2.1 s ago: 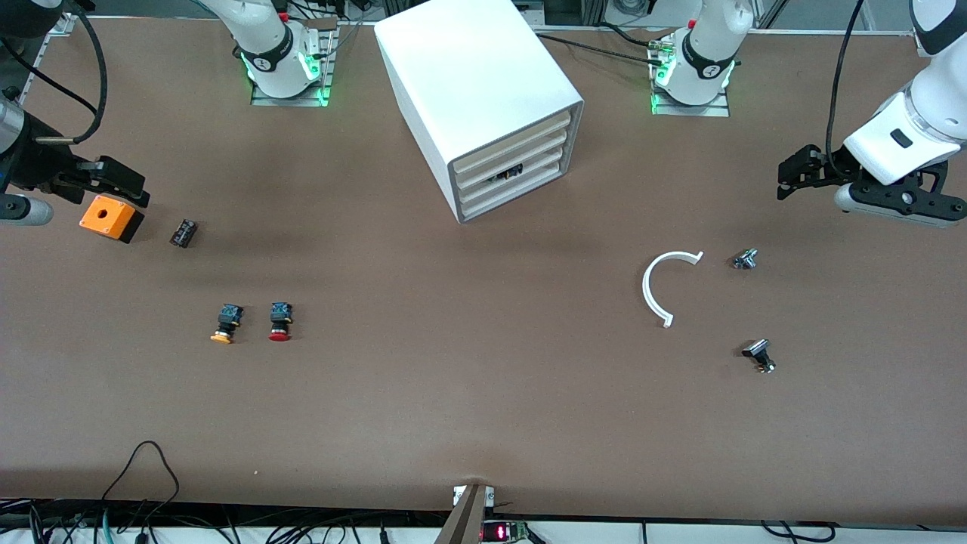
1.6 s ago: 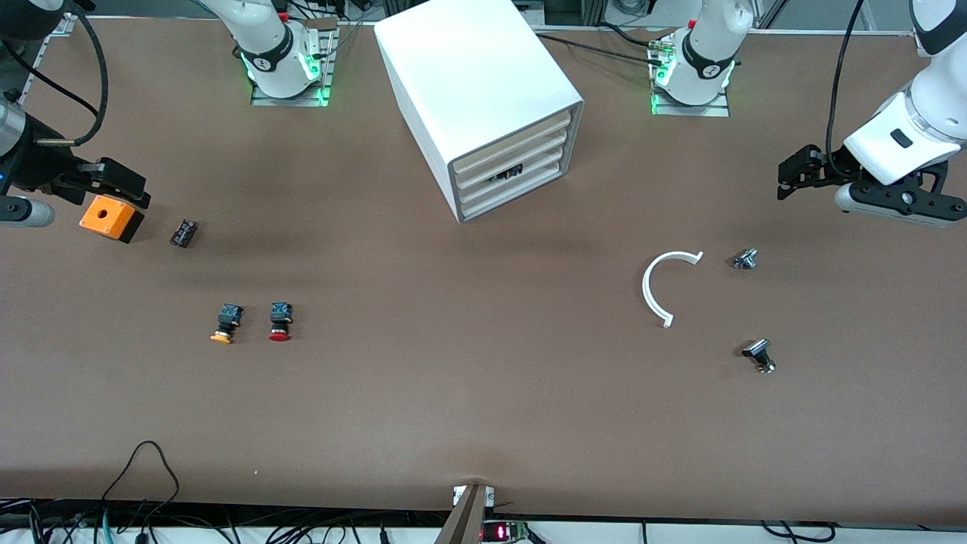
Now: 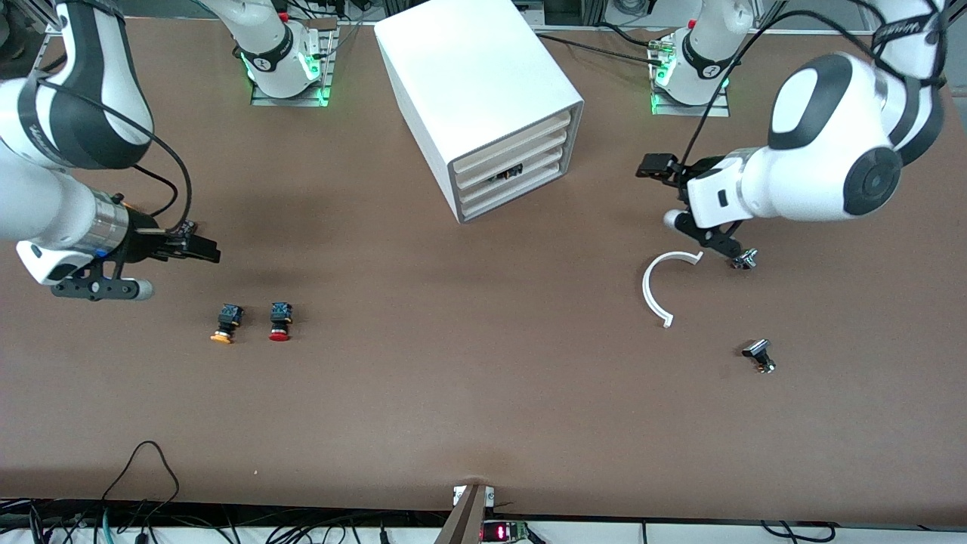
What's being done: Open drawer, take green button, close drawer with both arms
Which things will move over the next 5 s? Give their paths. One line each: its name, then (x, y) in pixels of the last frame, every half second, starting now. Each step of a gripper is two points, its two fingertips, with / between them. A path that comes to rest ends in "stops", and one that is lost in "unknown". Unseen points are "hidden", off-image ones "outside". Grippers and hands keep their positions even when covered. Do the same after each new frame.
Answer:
white bottom drawer: (493, 147) (493, 147) (493, 147) (493, 147) (493, 147) (493, 147) (495, 150) (506, 173) (519, 196) stops
green push button: (506, 174) (506, 174) (506, 174) (506, 174) (506, 174) (506, 174) (508, 178) (522, 205) (534, 229) stops
robot's left gripper: (639, 172)/(677, 193) (590, 191)/(611, 216) (565, 183)/(577, 207) (547, 171)/(556, 191) (535, 162)/(540, 179) (530, 159)/(533, 169) (532, 165)/(533, 169) (550, 204)/(551, 207) (565, 229)/(567, 233) (574, 236)/(583, 255) (605, 245)/(621, 266)
robot's right gripper: (168, 256)/(215, 258) (204, 262)/(246, 268) (236, 262)/(276, 272) (256, 259)/(296, 273) (284, 254)/(323, 272) (298, 258)/(335, 280) (308, 265)/(344, 290) (337, 270)/(372, 298) (402, 259)/(434, 292) (469, 232)/(499, 267) (511, 232)/(534, 267)

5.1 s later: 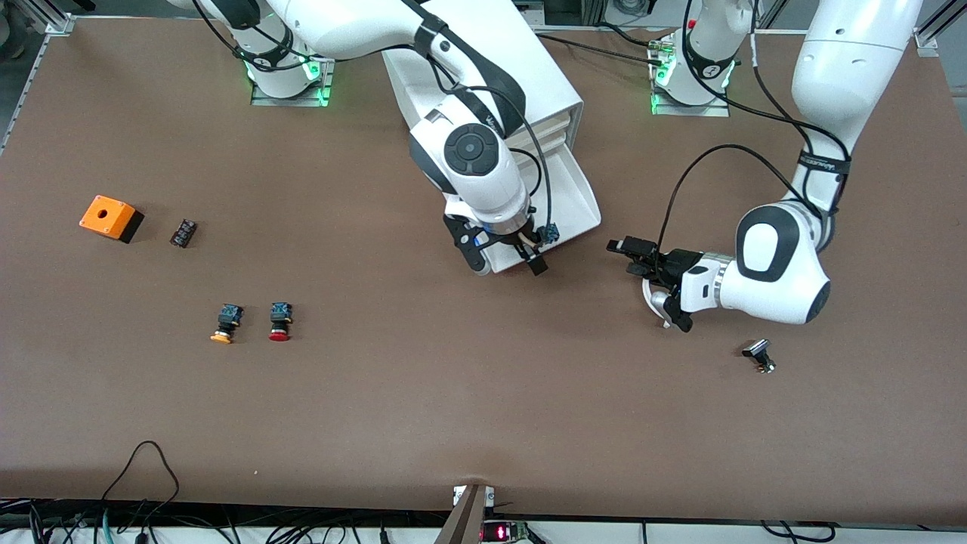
white bottom drawer: (523, 202) (523, 202) (523, 202) (523, 202) (523, 202) (523, 202) (523, 202) (523, 202) (521, 199) (511, 182) (501, 161)
green push button: (538, 236) (538, 236) (538, 236) (538, 235) (528, 241) (476, 268) (398, 300) (342, 325) (323, 328) stops
robot's left gripper: (607, 246)/(625, 266) (634, 247)/(664, 264) (643, 244)/(683, 258) (665, 253)/(710, 269) (678, 263)/(727, 280) (638, 282)/(687, 281) (588, 295)/(630, 282) (554, 287)/(590, 271) (535, 261)/(570, 247) (519, 241)/(555, 229) (507, 222)/(543, 211)
robot's right gripper: (515, 232)/(537, 267) (538, 227)/(558, 260) (542, 222)/(560, 250) (548, 229)/(557, 243) (545, 227)/(555, 242) (491, 252)/(505, 265) (397, 279)/(416, 284) (330, 304)/(349, 302) (316, 318)/(333, 314) (319, 310)/(336, 307) (297, 316)/(326, 311)

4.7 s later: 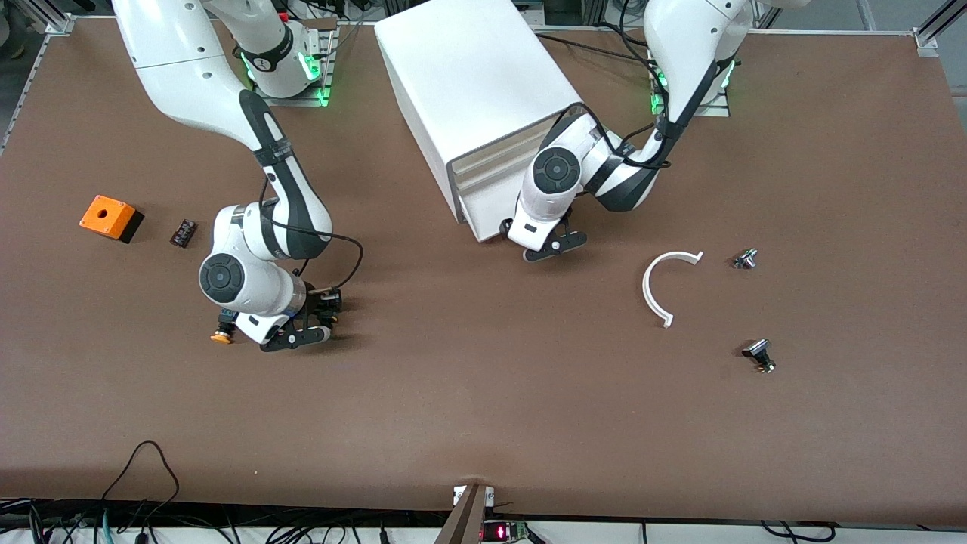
white bottom drawer: (506, 172) (497, 154) (495, 150) stops
robot's left gripper: (512, 233)/(548, 221) (503, 214)/(539, 203) (497, 200)/(532, 188) (496, 197)/(532, 185) (494, 194)/(530, 183) (517, 213)/(556, 203) (588, 246)/(635, 240) (686, 252)/(741, 258) (785, 211)/(844, 222) (802, 192)/(863, 200) (797, 186)/(858, 194)
robot's right gripper: (318, 311)/(334, 308) (272, 319)/(312, 313) (207, 304)/(252, 300) (145, 256)/(199, 250) (101, 212)/(161, 210) (108, 210)/(167, 213) (90, 175)/(152, 180) (86, 160)/(149, 166) (92, 173)/(154, 178) (80, 174)/(141, 181) (78, 175)/(141, 178)

